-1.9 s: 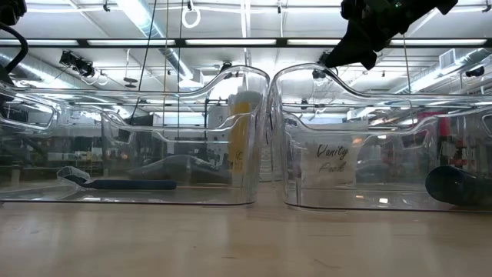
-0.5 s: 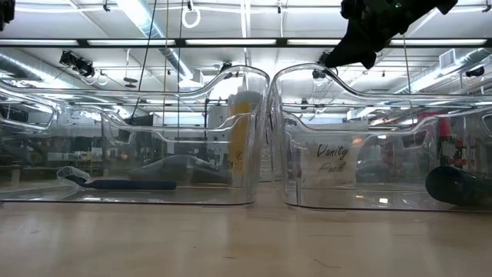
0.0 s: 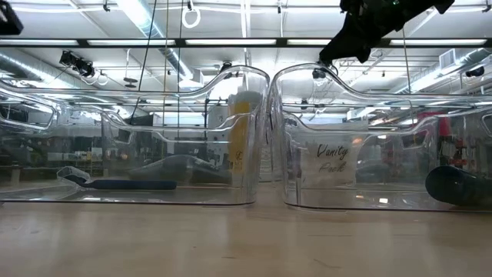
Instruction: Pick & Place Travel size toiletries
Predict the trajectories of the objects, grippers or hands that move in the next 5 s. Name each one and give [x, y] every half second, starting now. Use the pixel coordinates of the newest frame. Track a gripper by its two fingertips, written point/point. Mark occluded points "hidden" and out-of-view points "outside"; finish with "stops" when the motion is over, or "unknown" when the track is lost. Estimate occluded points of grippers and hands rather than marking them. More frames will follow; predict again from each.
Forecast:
white vanity pack pouch: hidden hidden [40, 31] [125, 38] [173, 42] [188, 45] [211, 48] [247, 53] [260, 58] [264, 58] [271, 58]
robot's left gripper: outside outside outside outside [159, 9]/[159, 9] [177, 15]/[177, 15] [202, 15]/[202, 15] [241, 19]/[241, 19] [255, 27]/[255, 27] [259, 26]/[259, 26] [267, 25]/[267, 25]
robot's right gripper: [320, 57]/[321, 59] [320, 57]/[321, 59] [320, 56]/[320, 58] [320, 56]/[320, 58] [320, 56]/[320, 58] [312, 41]/[313, 45] [309, 24]/[308, 35] [309, 26]/[308, 38] [311, 31]/[311, 39] [330, 24]/[330, 28] [331, 28]/[331, 30]

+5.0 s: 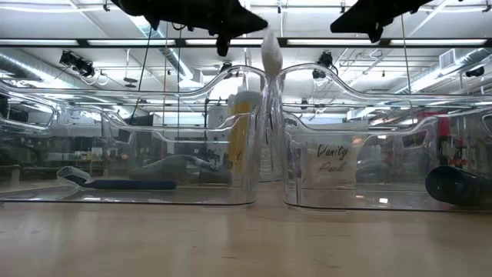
white vanity pack pouch: [271, 58] [287, 78] [289, 90] [288, 100] [299, 146] [302, 160] stops
robot's left gripper: [267, 25]/[267, 25] [286, 45]/[286, 45] [285, 52]/[285, 52] [279, 69]/[279, 69] [279, 71]/[280, 65] [278, 70]/[281, 61] [281, 60]/[282, 58] [276, 38]/[276, 38] [271, 26]/[271, 25] stops
robot's right gripper: [331, 28]/[331, 30] [331, 32]/[331, 34] [332, 34]/[332, 36] [332, 34]/[332, 36] [332, 34]/[332, 36] [332, 34]/[332, 36] [332, 34]/[332, 36] [341, 30]/[341, 32] [354, 30]/[354, 31] [355, 30]/[354, 31] [369, 8]/[367, 10]

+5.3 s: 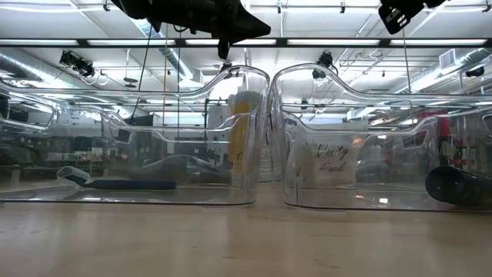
robot's left gripper: [270, 30]/[270, 30] [270, 31]/[271, 31] [275, 20]/[275, 20] [270, 30]/[270, 30] stops
robot's right gripper: outside/[383, 2] outside outside outside outside outside outside outside outside outside outside

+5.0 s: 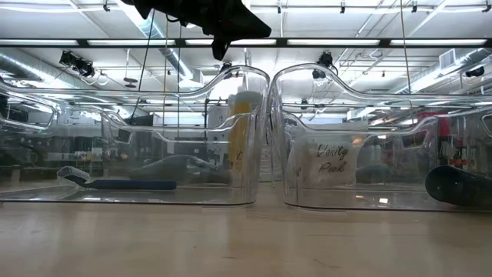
blue disposable razor: hidden hidden hidden hidden hidden hidden hidden [345, 11] [330, 3] [320, 1] [311, 1]
robot's left gripper: [270, 33]/[270, 33] [270, 33]/[270, 33] [270, 34]/[270, 34] [270, 34]/[270, 34] [270, 32]/[270, 32] [270, 29]/[270, 29] [273, 22]/[273, 22] [276, 12]/[276, 12] outside outside outside
robot's right gripper: outside outside outside outside outside outside outside [336, 17]/[335, 19] outside outside outside

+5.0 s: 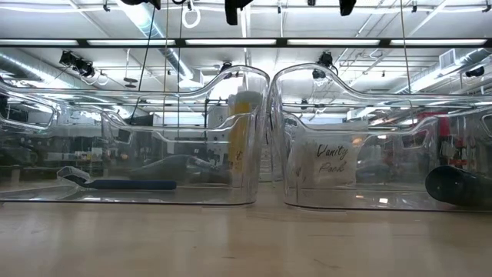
blue disposable razor: [311, 1] [291, 4] [281, 7] [281, 7] [281, 7] [281, 7] [280, 7] [269, 12] [252, 22] [208, 44] [158, 62]
robot's left gripper: outside outside outside outside outside outside outside outside outside [244, 22]/[243, 17] [192, 53]/[190, 48]

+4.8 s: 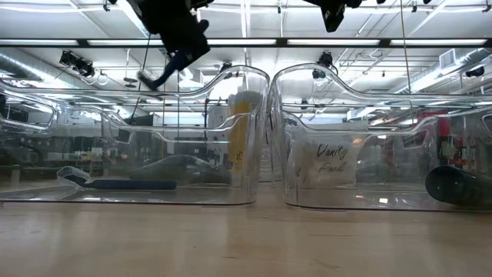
blue disposable razor: [171, 62] [136, 58] [114, 99] [111, 174] [107, 183] stops
robot's left gripper: [207, 49]/[205, 44] [174, 39]/[172, 33] [165, 35]/[161, 25] [168, 43]/[158, 15] [191, 34]/[186, 17] [227, 30]/[227, 28] [237, 34]/[237, 33] stops

